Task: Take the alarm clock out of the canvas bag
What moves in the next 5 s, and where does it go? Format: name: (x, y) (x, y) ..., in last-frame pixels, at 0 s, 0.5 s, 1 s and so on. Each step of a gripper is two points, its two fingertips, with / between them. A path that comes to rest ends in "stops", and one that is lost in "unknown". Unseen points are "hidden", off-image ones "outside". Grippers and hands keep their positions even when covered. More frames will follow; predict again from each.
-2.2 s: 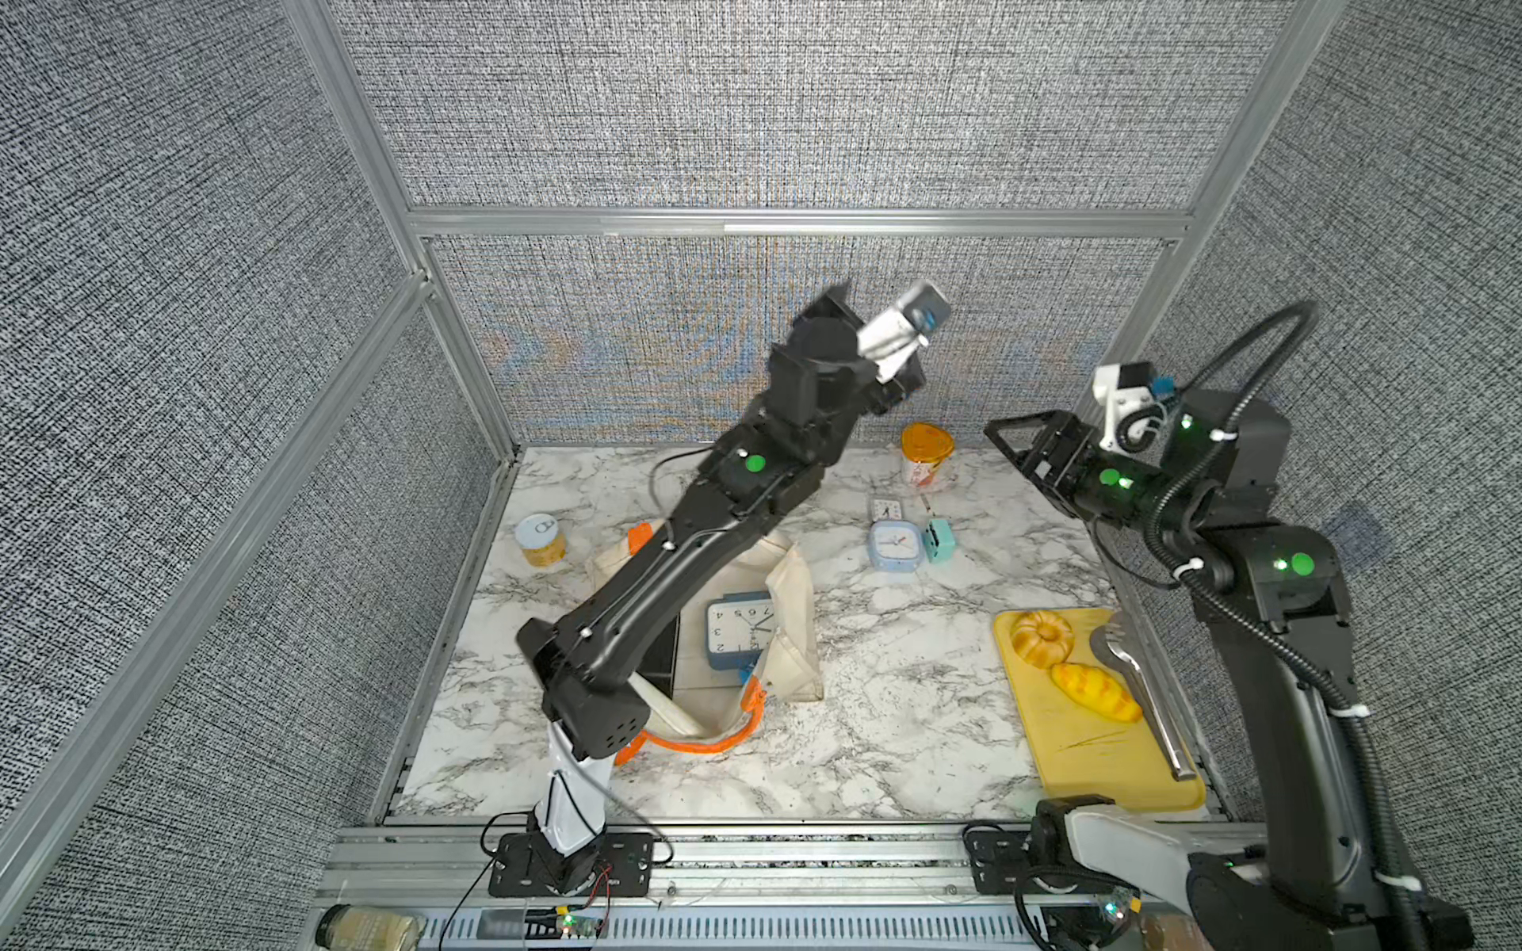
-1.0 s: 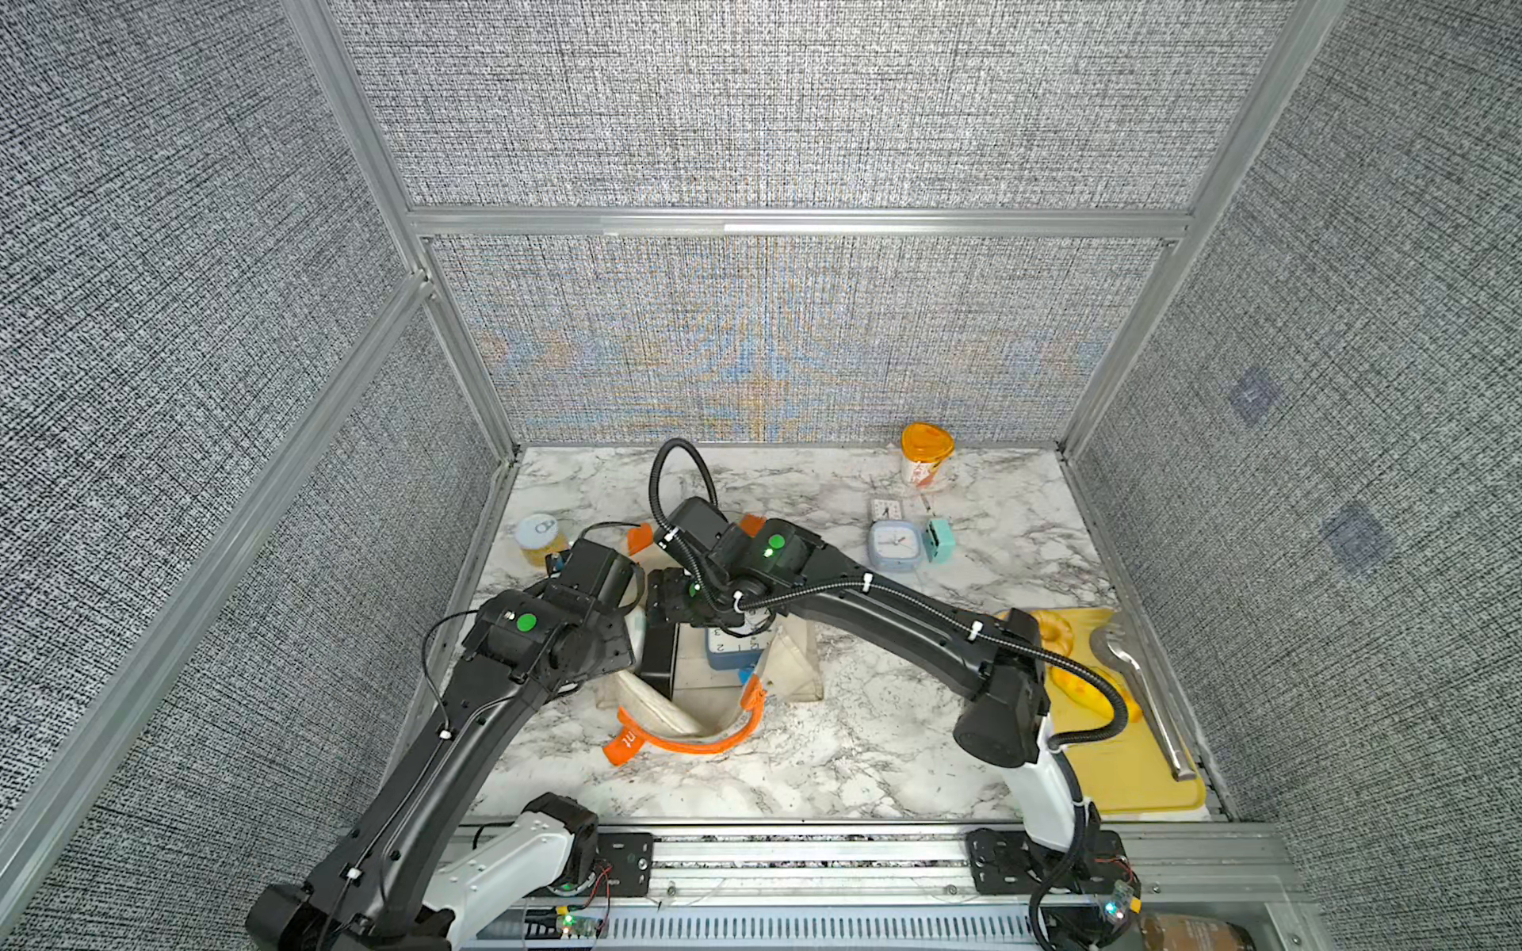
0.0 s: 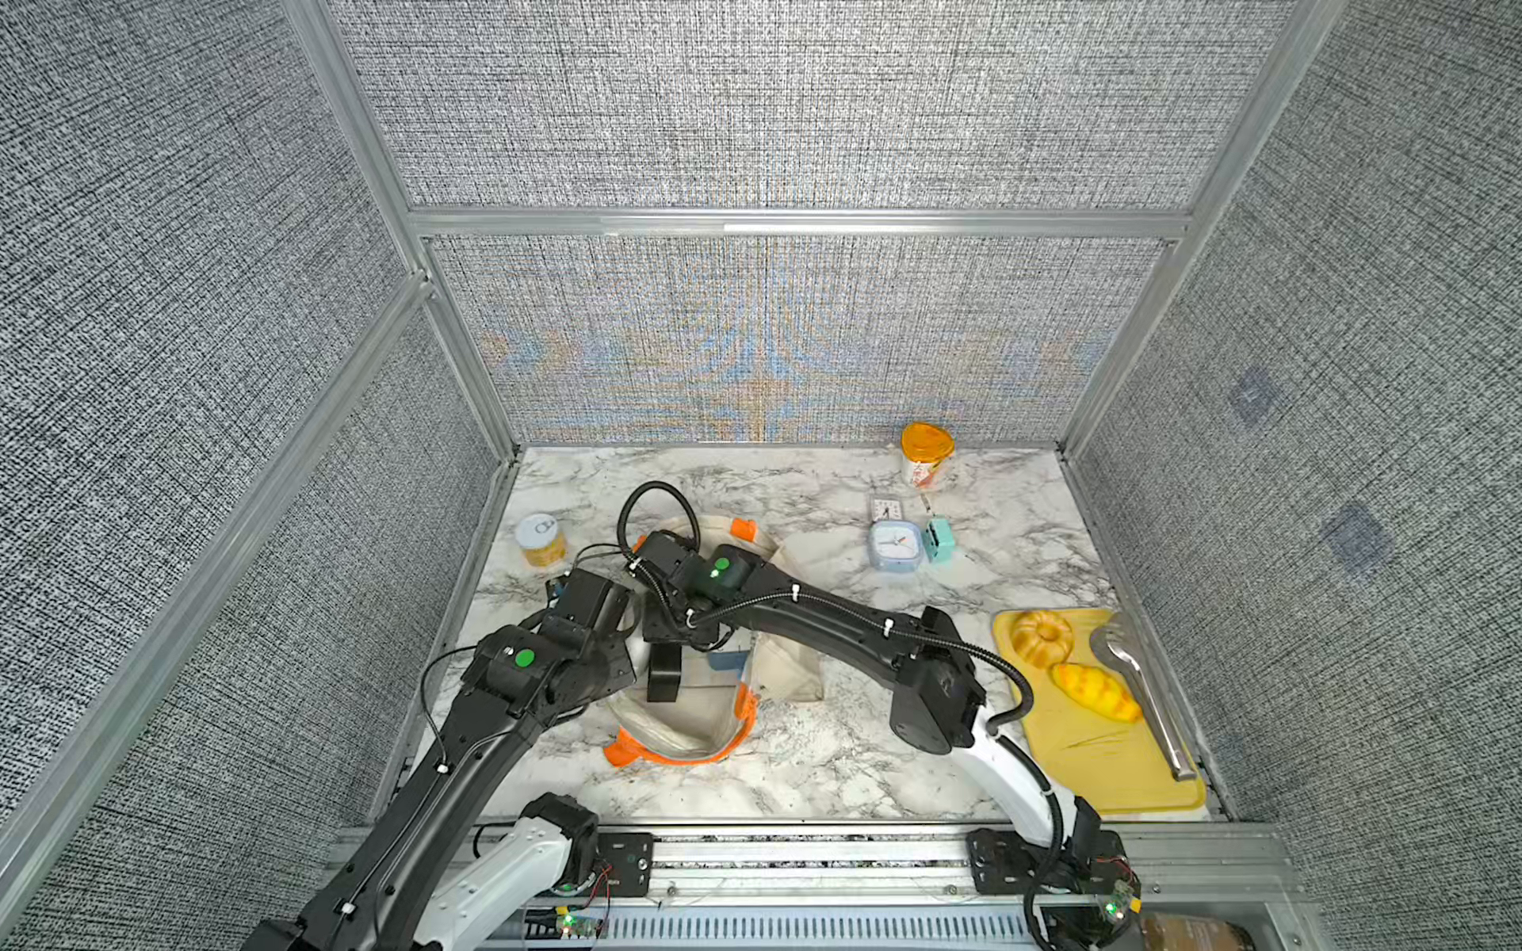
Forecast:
black rectangular alarm clock: (663, 656) (665, 636) (689, 601) (797, 538) (859, 514) stops
robot's left gripper: (600, 673)/(605, 671) (602, 668)/(607, 667) (607, 661)/(611, 659) (609, 654)/(614, 652) (622, 647)/(627, 645) (637, 640)/(642, 639) (640, 635)/(645, 634) (640, 636)/(645, 635) (641, 637)/(645, 636) (622, 679)/(626, 677) (615, 706)/(619, 704)
robot's right gripper: (650, 631)/(678, 634) (652, 627)/(679, 628) (664, 586)/(694, 585) (771, 513)/(803, 515) (872, 493)/(900, 497) (847, 507)/(871, 510) (843, 511)/(865, 513) (841, 508)/(869, 510) (841, 470)/(882, 474) (673, 587)/(716, 564) (636, 680)/(679, 645)

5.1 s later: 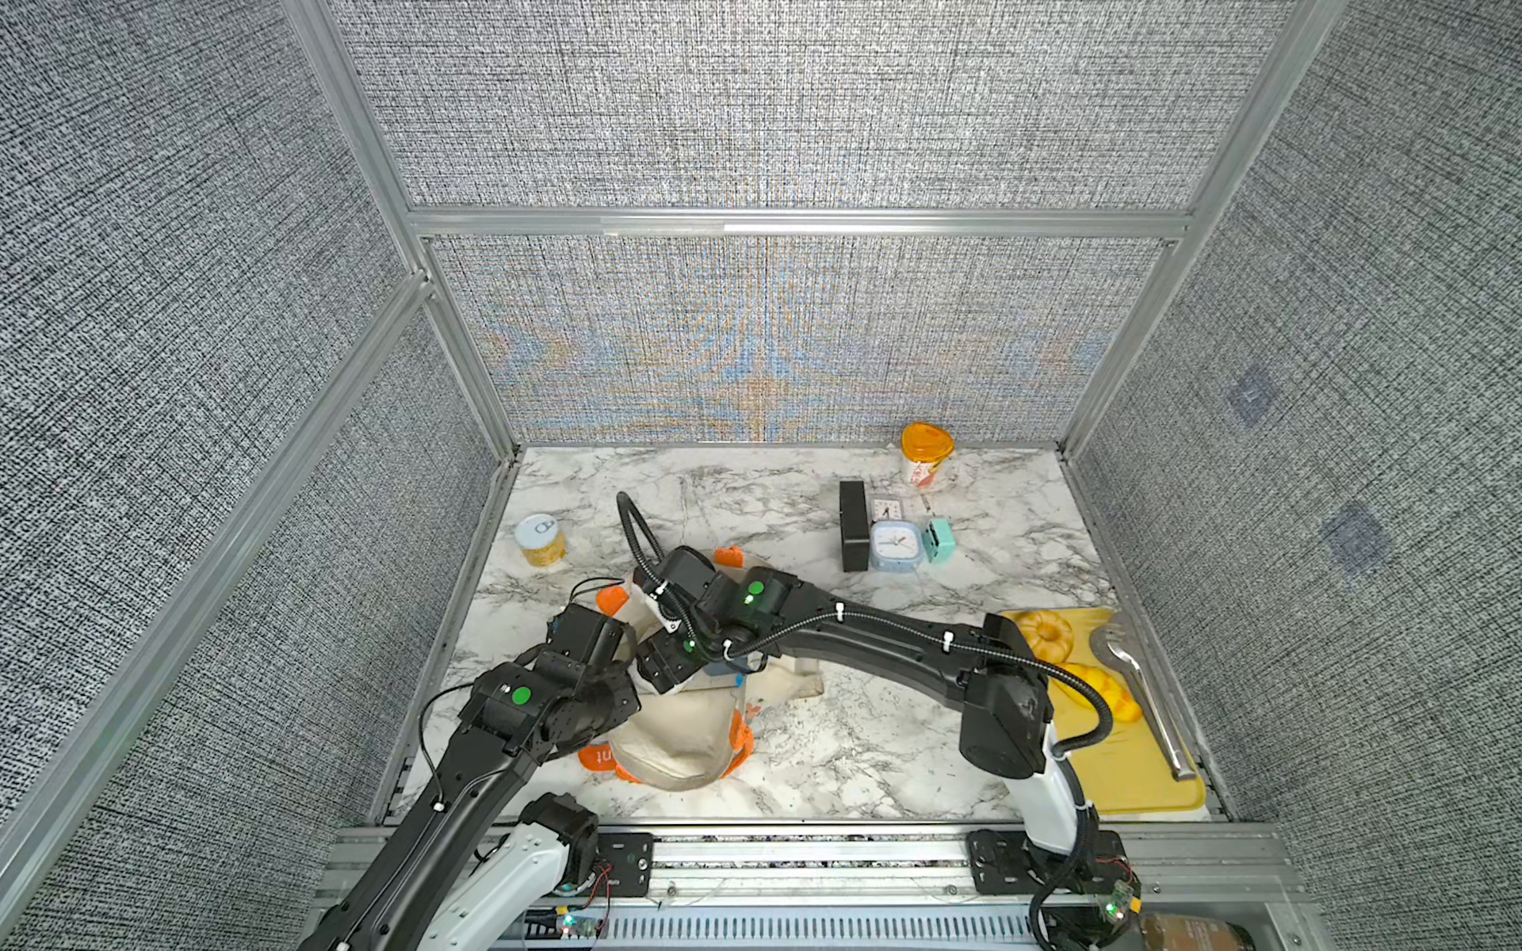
cream canvas bag with orange handles: (690, 666) (693, 663) (697, 662) (701, 660) (701, 658) (701, 653) (701, 651) (698, 649) (697, 647) (699, 642) (704, 635)
white round alarm clock: (659, 666) (665, 664) (669, 664) (671, 661) hidden hidden hidden hidden hidden hidden (661, 611)
blue square alarm clock with white face: (728, 640) (728, 637) hidden (733, 624) (733, 621) (732, 619) (729, 612) (727, 604) (725, 602) (728, 605) (734, 615)
robot's left gripper: (615, 706)/(620, 704) (626, 700)/(630, 698) (637, 696)/(641, 693) (642, 694)/(646, 692) (643, 694)/(647, 692) (643, 693)/(647, 690) (637, 690)/(641, 688) (635, 687)/(639, 685) (633, 687)/(637, 685) (630, 686)/(634, 684) (627, 667)/(631, 665)
robot's right gripper: (640, 673)/(684, 641) (671, 644)/(723, 656) (656, 667)/(700, 699) (654, 653)/(688, 686) (644, 644)/(674, 677) (633, 645)/(657, 670) (630, 629)/(656, 646) (623, 615)/(654, 634) (621, 621)/(656, 638) (632, 629)/(651, 639) (651, 604)/(672, 612)

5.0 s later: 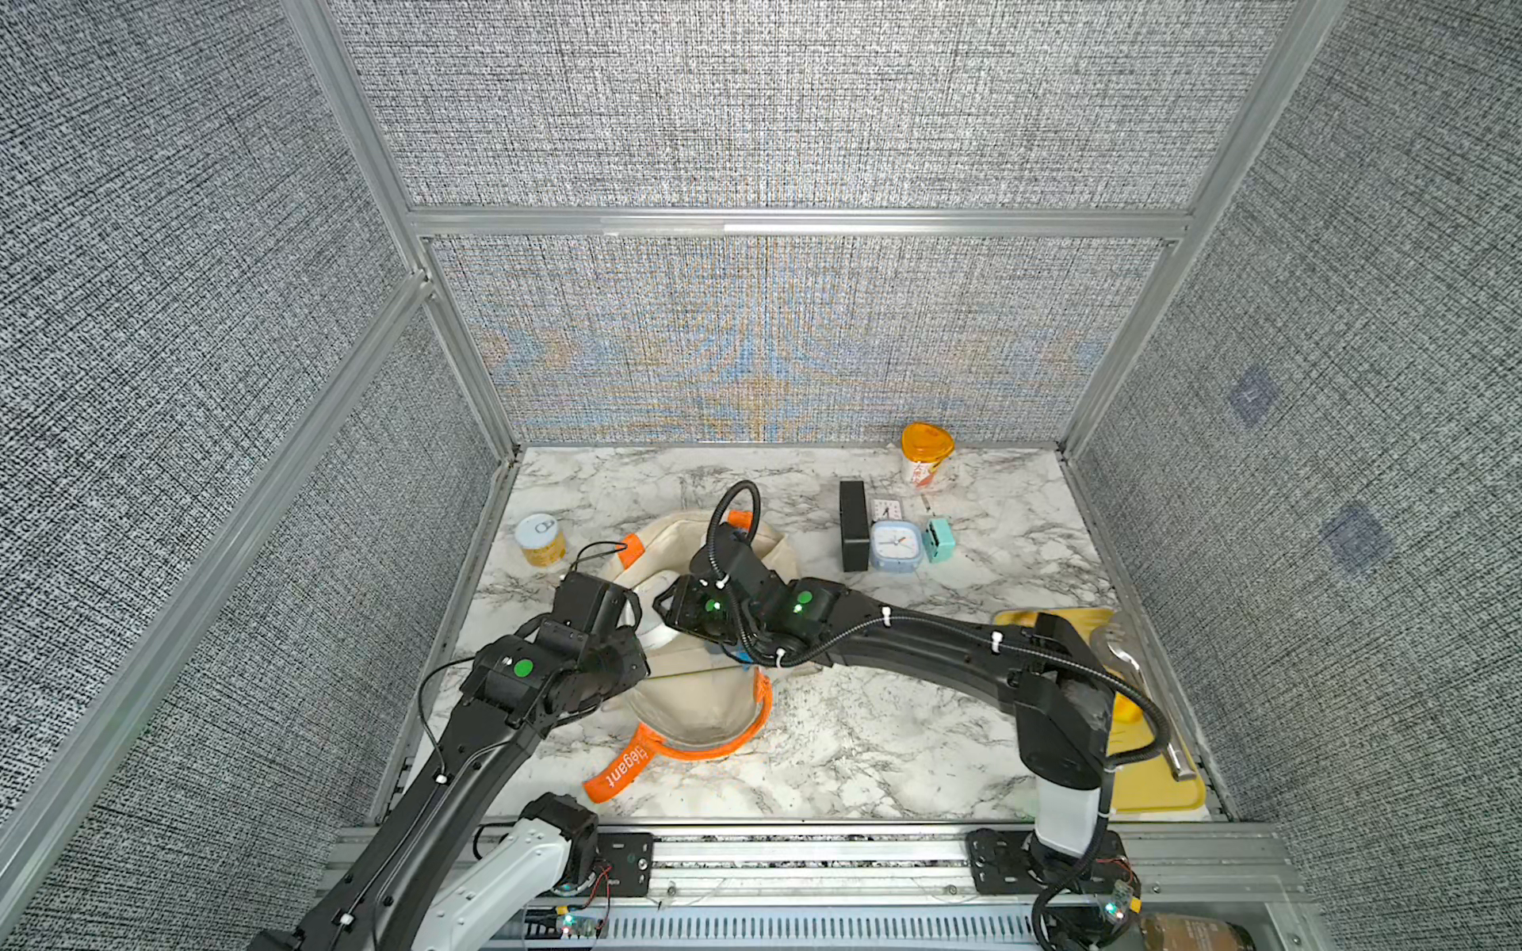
white round alarm clock: (661, 611) (757, 578) (870, 554) (929, 575) (926, 572) (928, 573) (924, 590) (920, 603) (920, 602) (924, 596) (932, 586)
robot's left gripper: (627, 666)/(632, 664) (632, 663)/(636, 661) (636, 646)/(640, 644) (640, 609)/(646, 607) (611, 547)/(668, 551) (831, 551)/(850, 619) (894, 583)/(903, 645) (907, 580)/(917, 635) (911, 584)/(919, 626) (912, 590)/(917, 619) (921, 577)/(928, 606)
robot's right gripper: (654, 604)/(675, 612) (720, 573)/(745, 577) (892, 548)/(917, 559) (933, 569)/(949, 591) (927, 560)/(940, 584) (930, 558)/(940, 584) (927, 575)/(934, 603) (925, 591)/(931, 620) (925, 585)/(930, 615) (925, 582)/(930, 615) (968, 537)/(980, 590)

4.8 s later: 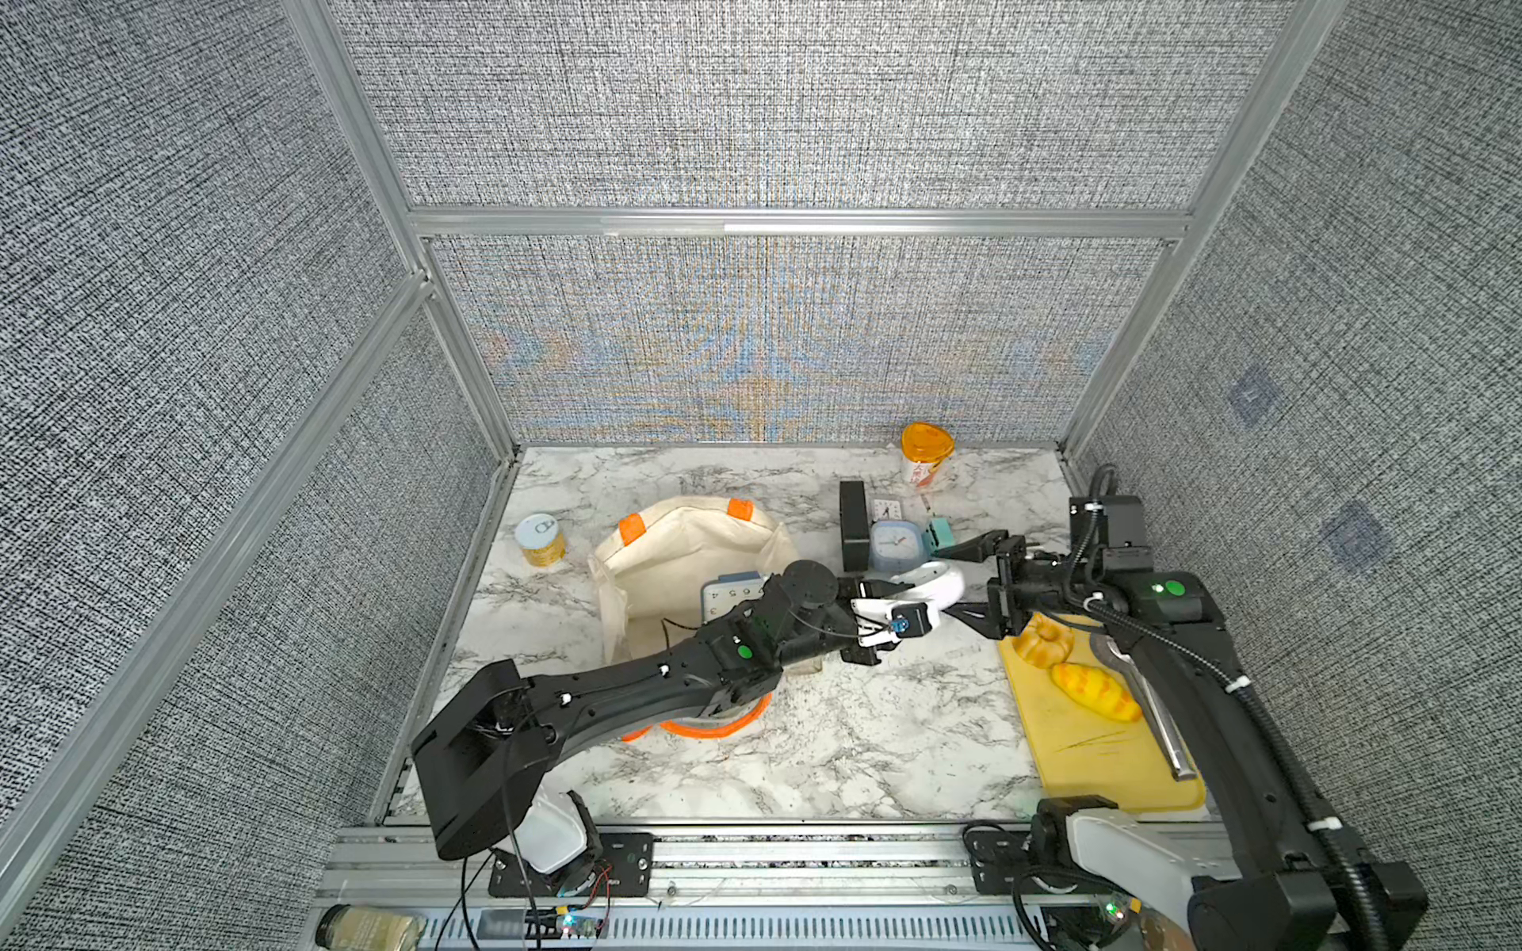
robot's left gripper: (913, 587)/(920, 616) (940, 575)/(945, 602) (934, 586)/(942, 608) (942, 581)/(952, 600) (935, 577)/(946, 596) (931, 570)/(949, 597) (931, 561)/(951, 591) (928, 554)/(949, 586) (927, 548)/(950, 583) (942, 479)/(972, 523) (750, 293)/(830, 315)
robot's right gripper: (933, 554)/(939, 605) (1004, 541)/(1030, 588) (1016, 557)/(1049, 601) (1010, 561)/(1042, 605) (1008, 564)/(1039, 609) (1007, 564)/(1038, 608) (1008, 564)/(1038, 609) (1008, 566)/(1038, 611) (1009, 566)/(1038, 611) (1017, 546)/(1045, 591) (905, 480)/(941, 497)

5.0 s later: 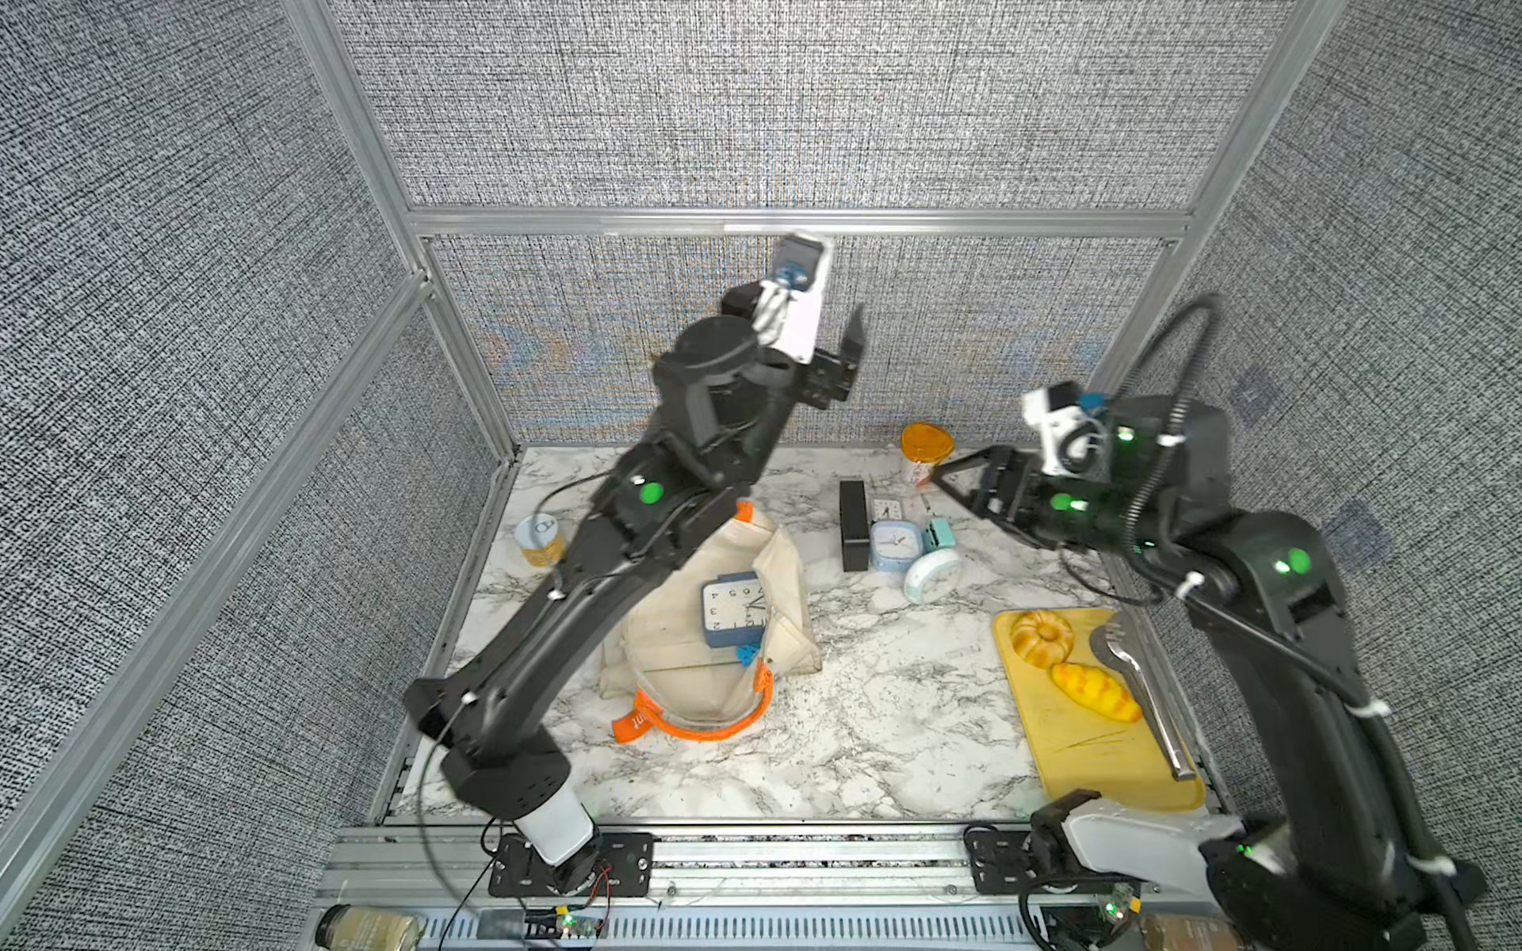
cream canvas bag with orange handles: (706, 616) (706, 616) (706, 616) (705, 614) (703, 611) (704, 606) (709, 600) (715, 595) stops
blue square alarm clock with white face: (737, 609) (737, 609) (738, 609) (742, 609) (746, 609) (749, 604) (755, 597) (762, 592) (766, 586) (750, 555) (709, 477)
small bright blue clock: (749, 651) (749, 651) (749, 651) (751, 651) (752, 651) (752, 648) (754, 640) (760, 634) (767, 627) (770, 617) (773, 609)
robot's left gripper: (777, 281)/(856, 308) (662, 571)/(719, 563) (669, 636)/(715, 608) (670, 641)/(717, 612) (686, 637)/(727, 612) (709, 622)/(737, 601) (719, 591)/(739, 575) (735, 585)/(753, 570) (754, 589)/(770, 579) (744, 553)/(761, 545) (662, 458)/(688, 451)
robot's right gripper: (928, 475)/(963, 496) (783, 553)/(832, 542) (750, 586)/(800, 575) (789, 604)/(799, 602) (797, 602)/(805, 601) (796, 600)/(804, 599) (794, 605)/(801, 603) (795, 604)/(803, 602) (797, 602)/(806, 601) (789, 587)/(808, 583) (782, 526)/(823, 519)

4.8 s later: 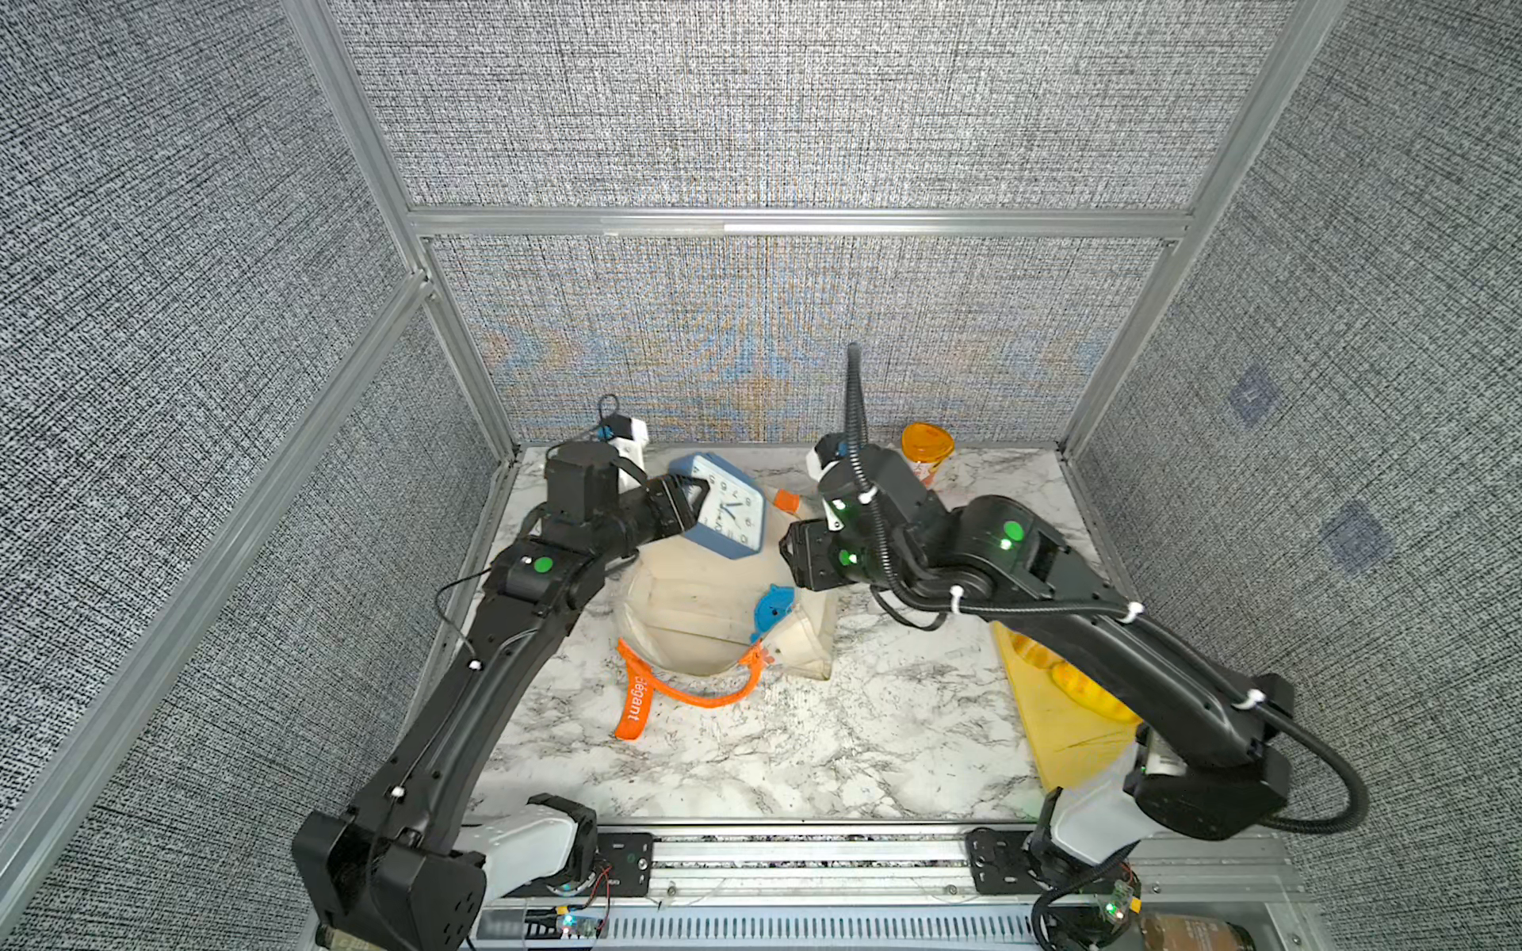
blue square alarm clock with white face: (718, 506) (725, 437) (771, 427) (797, 419) (819, 369) (830, 357) (838, 356) (848, 355) (871, 364) (933, 434) (947, 594)
robot's left gripper: (683, 492)/(707, 485) (685, 412)/(706, 404) (728, 415)/(743, 402) (753, 419)/(761, 398) (782, 377)/(776, 352) (787, 375)/(780, 350) (792, 379)/(787, 356) (792, 376)/(788, 355) (781, 380)/(780, 349) (709, 396)/(744, 382) (691, 447)/(736, 443)
robot's right gripper: (781, 546)/(821, 539) (816, 496)/(853, 493) (826, 518)/(860, 501) (822, 499)/(850, 503) (838, 429)/(849, 454) (837, 367)/(841, 397) (824, 356)/(827, 382) (819, 353)/(820, 371) (861, 349)/(864, 367) (908, 457)/(934, 460) (933, 603)/(957, 587)

